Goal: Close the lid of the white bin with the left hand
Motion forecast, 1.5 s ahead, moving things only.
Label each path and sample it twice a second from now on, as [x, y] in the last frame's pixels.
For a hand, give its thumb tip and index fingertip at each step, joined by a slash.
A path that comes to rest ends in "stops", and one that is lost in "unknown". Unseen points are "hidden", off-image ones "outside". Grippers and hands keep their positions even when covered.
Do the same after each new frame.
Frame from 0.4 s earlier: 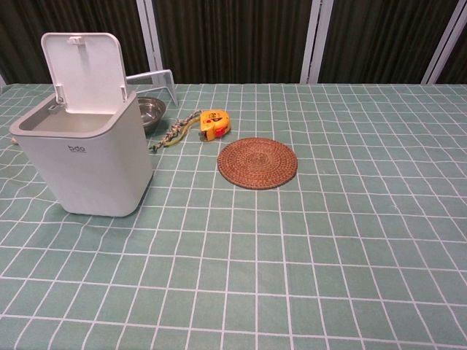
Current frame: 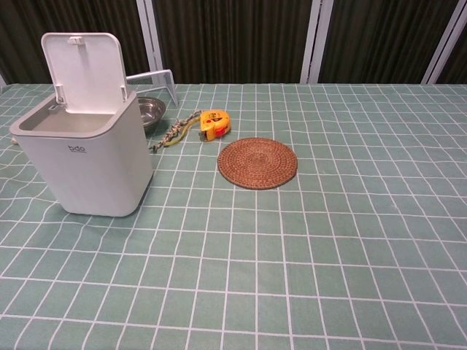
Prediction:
white bin lid: [86, 73] [86, 73] [84, 74] [71, 103]
left black robot hand: outside [7, 23]/[1, 4] [67, 51]/[86, 29] [18, 87]/[58, 97]

